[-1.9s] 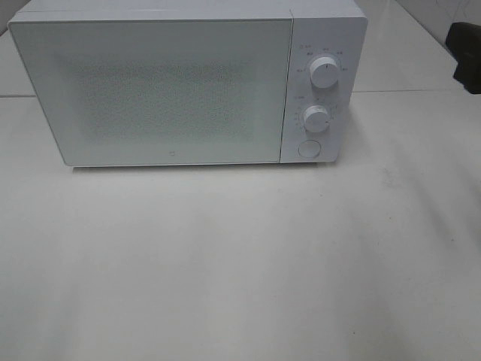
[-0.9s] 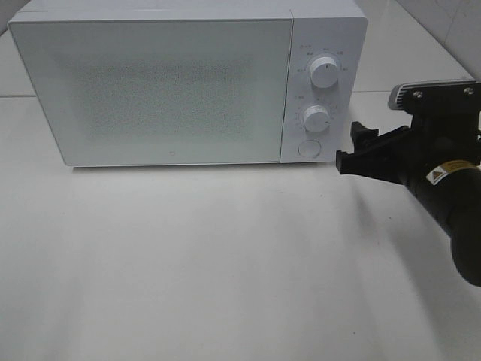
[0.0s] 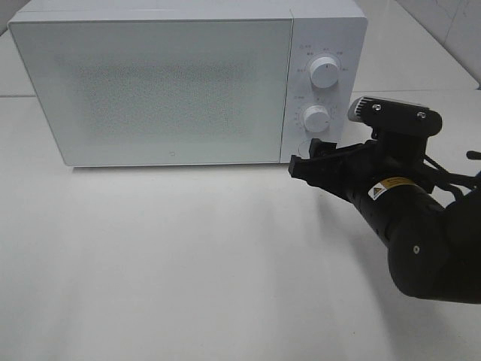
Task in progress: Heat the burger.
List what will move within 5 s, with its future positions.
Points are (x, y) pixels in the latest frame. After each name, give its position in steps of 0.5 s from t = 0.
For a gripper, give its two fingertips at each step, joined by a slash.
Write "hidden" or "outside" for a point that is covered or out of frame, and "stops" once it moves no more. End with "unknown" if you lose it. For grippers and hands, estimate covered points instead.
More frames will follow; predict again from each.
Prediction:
white microwave door: (159, 92) (159, 92) (159, 92) (159, 92) (159, 92) (159, 92) (159, 92) (156, 98) (149, 114) (141, 129) (105, 159)
right gripper: (311, 145)/(316, 142) (327, 150)/(330, 146) (326, 159)/(328, 155) (315, 162)/(316, 158) (309, 156)/(310, 152) (309, 154)/(309, 150) (308, 152)/(309, 148) stops

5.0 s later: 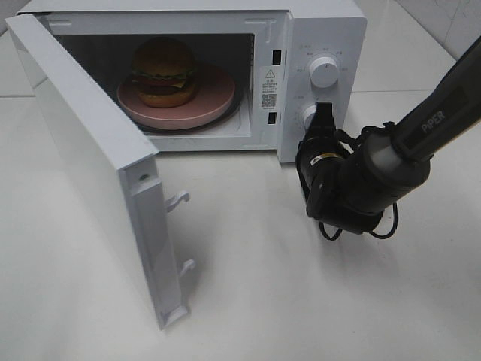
white microwave door: (101, 162) (64, 181) (51, 188) stops
right gripper: (307, 149)/(308, 145) (305, 151)/(305, 147) (309, 161)/(310, 156) (303, 182)/(306, 177) (295, 212)/(302, 208) (313, 207)/(322, 202) (332, 175)/(338, 164) (311, 166)/(318, 155) (283, 162)/(292, 151) (255, 158)/(266, 148) (234, 154)/(244, 143)

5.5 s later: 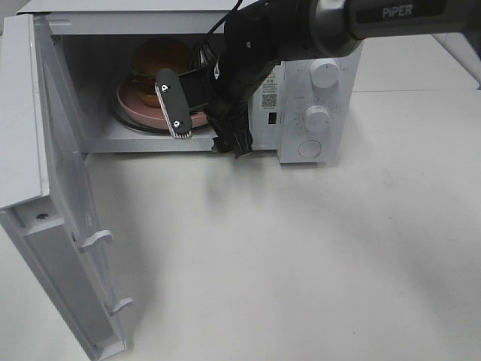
pink plate: (177, 96) (177, 96) (177, 98) (179, 107) (182, 116) (186, 124) (203, 134) (230, 150) (259, 167) (304, 194) (364, 196)
burger: (164, 73) (164, 73) (164, 74) (165, 82) (166, 91) (169, 99) (184, 107) (210, 119) (238, 132) (284, 152) (346, 152)
right gripper: (216, 150)/(224, 138) (202, 159)/(210, 144) (192, 138)/(200, 124) (198, 146)/(204, 132) (204, 153)/(209, 139) (217, 164)/(221, 150) (242, 179)/(246, 163) (272, 199)/(273, 185) (303, 224)/(298, 213) (353, 261)/(343, 246) (403, 263)/(392, 249)

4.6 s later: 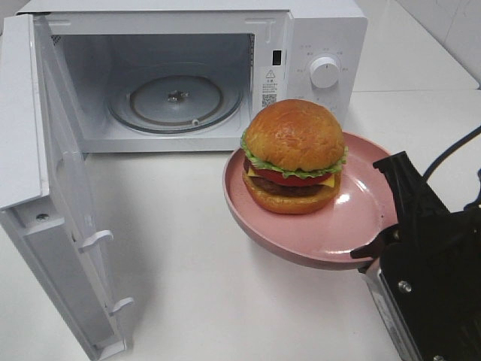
pink plate: (313, 199) (377, 196) (439, 178) (479, 167) hidden hidden hidden (479, 252) stops
burger: (294, 156) (359, 150) (430, 136) (479, 132) hidden hidden hidden hidden hidden hidden hidden
right gripper: (364, 269)/(353, 253) (413, 262)/(402, 247) (461, 238)/(456, 224) (479, 226)/(479, 212) outside (479, 275)/(479, 259) (479, 280)/(479, 265) (463, 284)/(479, 266) (434, 275)/(457, 255) (428, 262)/(452, 243) outside

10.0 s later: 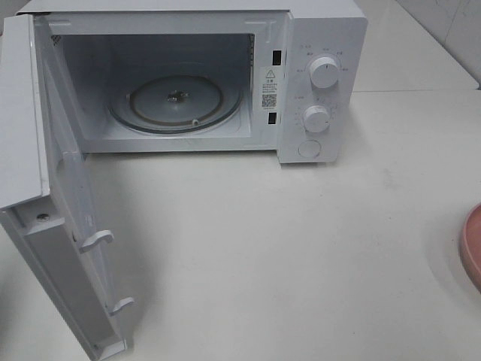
white microwave door: (51, 188) (51, 188) (51, 188) (69, 181) (102, 162) (139, 132) (151, 114) (156, 103) (158, 97) (159, 94) (159, 92)
left gripper: outside outside outside outside (68, 152)/(70, 158) (121, 128)/(124, 134) (166, 113)/(170, 118) (204, 95)/(210, 98) (224, 86)/(230, 88) (232, 83)/(237, 85) (237, 81)/(242, 83)

